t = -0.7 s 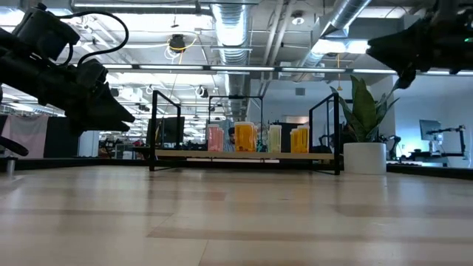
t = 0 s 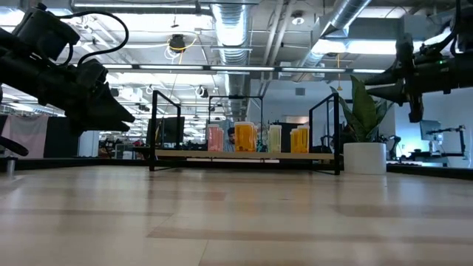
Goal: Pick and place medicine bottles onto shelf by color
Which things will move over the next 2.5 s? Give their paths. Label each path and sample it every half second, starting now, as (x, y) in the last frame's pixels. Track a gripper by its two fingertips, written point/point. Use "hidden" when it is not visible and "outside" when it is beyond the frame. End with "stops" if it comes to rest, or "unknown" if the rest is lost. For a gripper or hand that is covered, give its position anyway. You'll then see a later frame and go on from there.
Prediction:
robot's left gripper: (129, 129)/(133, 121) (129, 129)/(133, 121) (130, 123)/(134, 115) (131, 120)/(135, 111) stops

